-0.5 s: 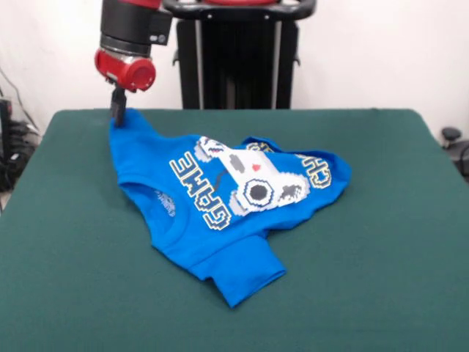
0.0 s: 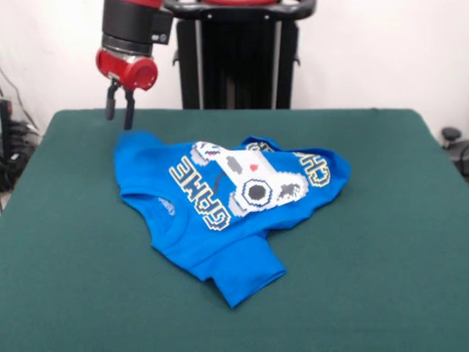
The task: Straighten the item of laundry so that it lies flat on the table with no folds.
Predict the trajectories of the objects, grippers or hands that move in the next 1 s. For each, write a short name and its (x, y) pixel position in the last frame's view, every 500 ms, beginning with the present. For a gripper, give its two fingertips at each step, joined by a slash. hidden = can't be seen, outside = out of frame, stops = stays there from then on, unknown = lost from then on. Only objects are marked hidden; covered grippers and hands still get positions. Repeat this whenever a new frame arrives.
gripper: (123, 129)/(111, 121) (110, 128)/(100, 120) (108, 126)/(97, 118)

